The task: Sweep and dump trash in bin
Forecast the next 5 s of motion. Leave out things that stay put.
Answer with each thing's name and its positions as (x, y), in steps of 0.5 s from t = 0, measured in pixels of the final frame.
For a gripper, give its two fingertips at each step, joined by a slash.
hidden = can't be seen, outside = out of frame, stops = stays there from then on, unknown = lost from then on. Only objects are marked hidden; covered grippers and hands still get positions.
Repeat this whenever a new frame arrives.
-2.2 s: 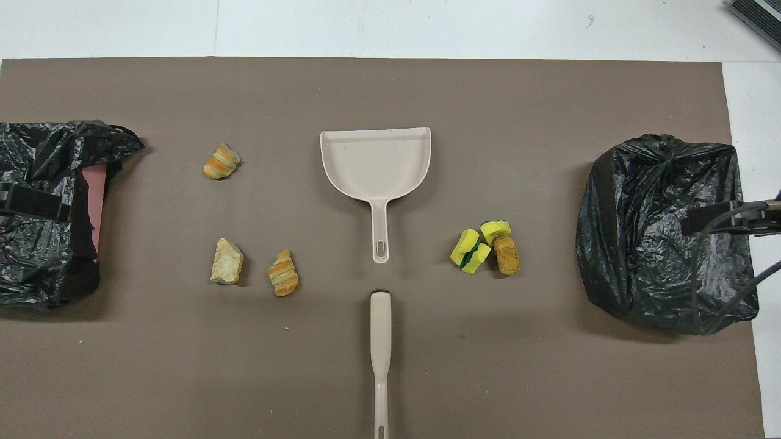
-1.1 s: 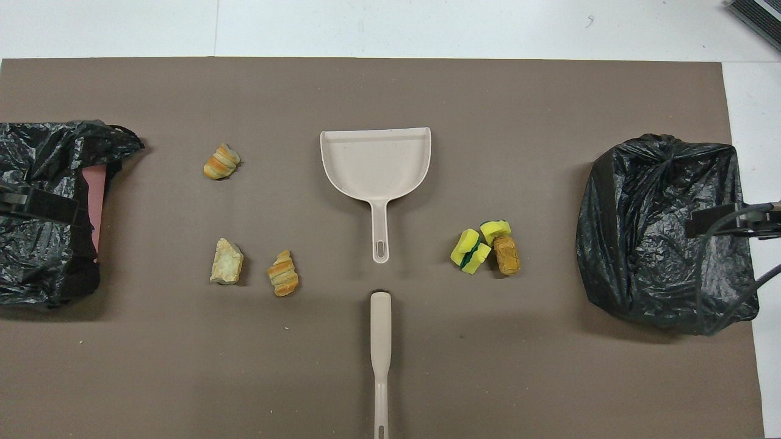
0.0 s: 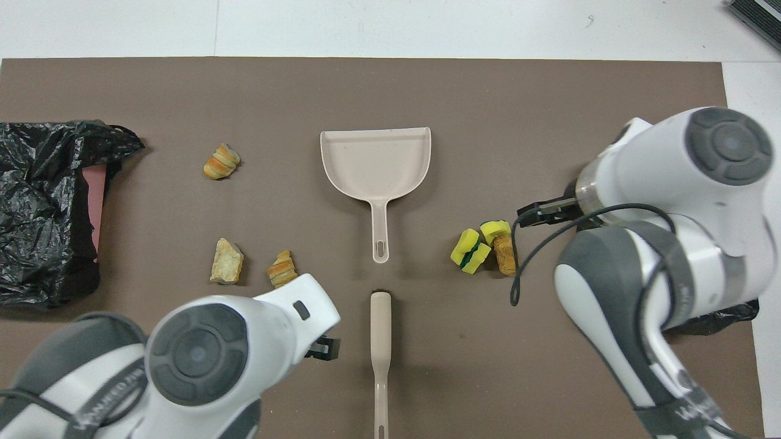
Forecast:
beige dustpan: (377, 173) (377, 173) (377, 173) (377, 173) (380, 169) (385, 162) (398, 174) (404, 200) (367, 243) (363, 255) (362, 257)
beige hand brush: (381, 366) (381, 366) (381, 366) (380, 366) (361, 358) (332, 347) (276, 296) (211, 229) (161, 180) (161, 176) (192, 189)
small striped croissant: (221, 162) (221, 162) (221, 162) (221, 162) (221, 162) (221, 162) (221, 162) (221, 162) (221, 162) (221, 162) (238, 170)
robot's left gripper: (316, 338)/(259, 329) (389, 396)/(339, 387) (399, 404)/(352, 395) (392, 402)/(354, 395) (382, 394)/(369, 392) (348, 390)/(335, 389) (288, 334)/(275, 334) (210, 256)/(196, 254) (152, 208)/(139, 203) (147, 199)/(135, 193) (194, 222)/(184, 215)
robot's right gripper: (583, 211)/(530, 220) (486, 194)/(439, 201) (415, 202)/(371, 211) (411, 214)/(367, 223) (403, 221)/(369, 229) (403, 219)/(388, 222) (463, 205)/(450, 214) (471, 223)/(463, 237) (432, 262)/(426, 277) (429, 272)/(424, 287) (428, 271)/(424, 286)

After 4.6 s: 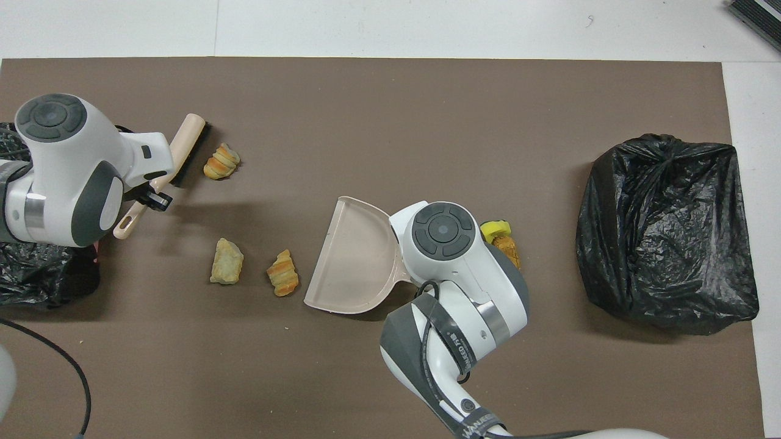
beige hand brush: (162, 176) (201, 193) (285, 249) (302, 262) (207, 270) (203, 307) (232, 330) (279, 328) (285, 305) (271, 275) (280, 281)
small striped croissant: (221, 162) (244, 173) (354, 263) (359, 283) (364, 280) (365, 279) (365, 279) (365, 279) (370, 276) (377, 271) (379, 271)
orange striped croissant: (283, 274) (283, 274) (284, 286) (284, 288) (284, 288) (284, 288) (285, 286) (297, 281) (325, 275) (350, 273) (353, 275)
pale bread chunk: (226, 262) (226, 262) hidden hidden (226, 262) (226, 262) (241, 256) (267, 245) (276, 241) (280, 242) (304, 247)
robot's left gripper: (153, 204)/(142, 198) (213, 231)/(204, 224) (277, 281)/(268, 273) (277, 297)/(266, 291) (200, 301)/(186, 300) (185, 346)/(171, 350) (263, 356)/(251, 360) (310, 349)/(297, 351) (334, 339)/(321, 340) (234, 288)/(221, 286) (218, 297)/(206, 294)

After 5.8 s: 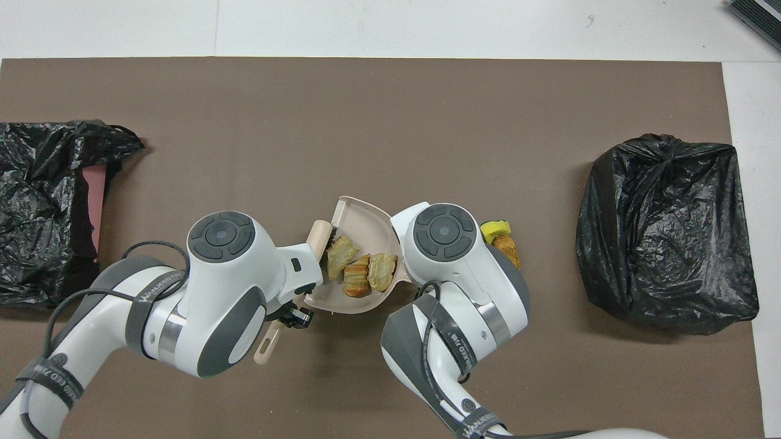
beige dustpan: (362, 257) (365, 257) (395, 249) (454, 232) (539, 221) (672, 215) (742, 232) (752, 240) (746, 224) (721, 184) (649, 165)
beige hand brush: (294, 290) (286, 286) (271, 301) (288, 348) (314, 374) (343, 395) stops
small striped croissant: (382, 271) (385, 271) (413, 265) (471, 251) (552, 243) (680, 238) (723, 257) (650, 286) stops
orange striped croissant: (356, 277) (359, 277) (385, 269) (440, 253) (517, 243) (642, 239) (701, 259) (670, 274) stops
pale bread chunk: (340, 256) (342, 254) (368, 241) (424, 219) (503, 209) (626, 209) (682, 233) (662, 234) stops
robot's left gripper: (289, 319)/(277, 315) (280, 310)/(267, 307) (267, 322)/(253, 321) (300, 385)/(286, 385) (346, 426)/(333, 427) (352, 427)/(338, 428) (371, 411)/(325, 414) (343, 321)/(294, 317) (252, 242)/(193, 234) (140, 203)/(70, 196) (97, 190)/(24, 180)
robot's right gripper: (429, 272)/(425, 287) (429, 272)/(425, 287) (458, 269)/(452, 284) (549, 262)/(540, 279) (698, 258)/(686, 273) outside outside outside outside (771, 193)/(757, 213) (620, 196)/(602, 207)

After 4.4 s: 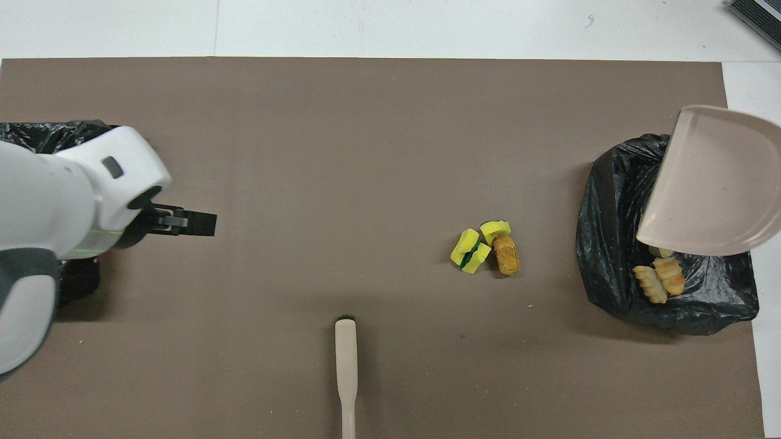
beige dustpan: (722, 185) (696, 177) (479, 123) (452, 123) (407, 140) (377, 156) (355, 162) stops
robot's left gripper: (166, 210)/(98, 203) (102, 192)/(28, 183) (86, 193)/(13, 180) (86, 196)/(13, 183) (88, 201)/(16, 187) (86, 201)/(14, 188) (86, 201)/(13, 187) (86, 200)/(14, 187) (88, 182)/(15, 169) (175, 148)/(111, 138) (307, 160)/(254, 157)
robot's right gripper: outside (655, 198)/(637, 210) (503, 183)/(486, 187) (431, 189)/(415, 190) (406, 202)/(390, 203) (376, 223)/(361, 224) (365, 218)/(350, 219) (395, 205)/(357, 204) (451, 255)/(398, 259) (401, 400)/(348, 408) (377, 438)/outside

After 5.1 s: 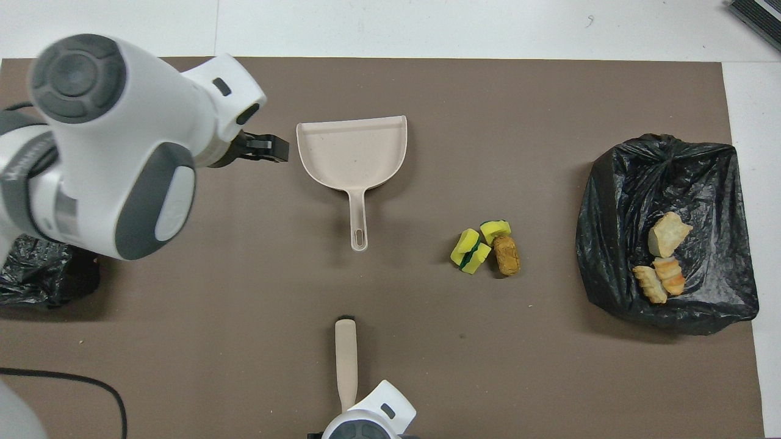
beige dustpan: (354, 162) (354, 162) (354, 162) (354, 162) (358, 160) (343, 157) (326, 166) (307, 189) (300, 211) (298, 234) (299, 243)
beige hand brush: (347, 391) (347, 392) (358, 397) (397, 376) (436, 341) (511, 299) (539, 279) (532, 274) (501, 281) (467, 285) (420, 276)
brown nugget: (506, 255) (506, 255) (506, 255) (506, 255) (506, 255) (506, 255) (506, 255) (504, 256) (476, 264) (441, 265) (393, 259)
yellow-green sponge piece: (495, 230) (495, 230) (495, 230) (495, 230) (495, 230) (495, 230) (495, 230) (493, 230) (467, 238) (433, 237) (387, 229)
yellow sponge chunk with green stripe: (470, 251) (470, 251) (470, 251) (470, 251) (470, 251) (470, 251) (470, 251) (470, 251) (445, 254) (413, 254) (365, 249)
robot's left gripper: (320, 161)/(268, 160) (362, 187)/(315, 187) (382, 212)/(337, 214) (366, 211)/(351, 212) (361, 210)/(346, 210) (319, 213)/(304, 207) (268, 209)/(257, 197) (244, 217)/(238, 203) (231, 230)/(229, 215) (228, 246)/(228, 231) (228, 253)/(228, 237)
robot's right gripper: (375, 438)/outside (369, 436)/(333, 438) outside (408, 421)/(394, 420) (446, 383)/(432, 381) (538, 336)/(522, 335) (583, 295)/(568, 298) (552, 305)/(539, 309) (510, 318)/(498, 321) (460, 321)/(448, 322) (388, 306)/(376, 304)

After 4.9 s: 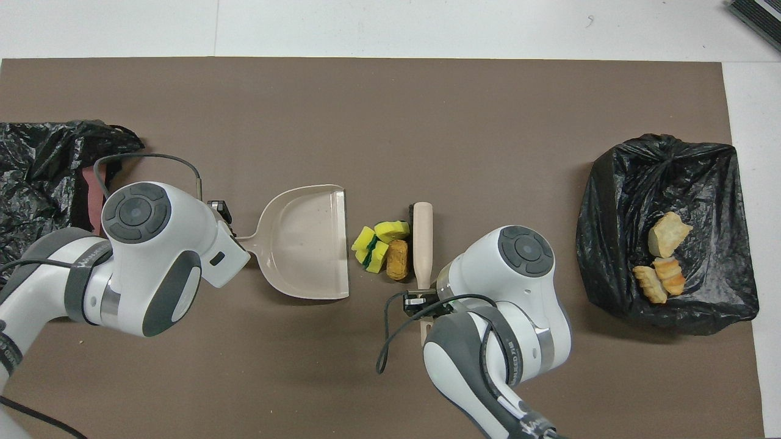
beige dustpan: (299, 243) (297, 245) (297, 245) (297, 245) (295, 245) (287, 242) (280, 240) (266, 235) (185, 217) (105, 211) (36, 211)
beige hand brush: (423, 277) (400, 269) (415, 270) (362, 282) (350, 291) (364, 329) (378, 367) (385, 376) stops
brown nugget: (398, 260) (368, 253) (362, 253) (343, 255) (327, 255) (320, 251) (313, 247) (300, 242) (222, 223) (143, 214) (51, 214)
yellow-green sponge piece: (392, 230) (357, 224) (350, 223) (327, 220) (312, 218) (306, 214) (300, 211) (288, 206) (207, 185) (121, 175) hidden
yellow sponge chunk with green stripe: (370, 249) (339, 248) (332, 248) (311, 249) (302, 247) (293, 244) (284, 240) (270, 235) (188, 215) (103, 210) hidden
robot's left gripper: (228, 252)/(228, 237) (227, 254)/(227, 239) (226, 255)/(226, 239) (225, 254)/(225, 239) (217, 253)/(217, 238) (213, 252)/(212, 237) (207, 251)/(206, 235) (180, 240)/(180, 225) (87, 227)/(86, 210) outside outside
robot's right gripper: (397, 307)/(385, 306) (397, 312)/(385, 311) (449, 316)/(436, 318) (362, 321)/(349, 323) (388, 343)/(373, 344) (402, 380)/(388, 380) (391, 426)/(378, 427) (397, 414)/(379, 415) (426, 350)/(378, 349) (511, 254)/(462, 246) (658, 206)/(600, 198)

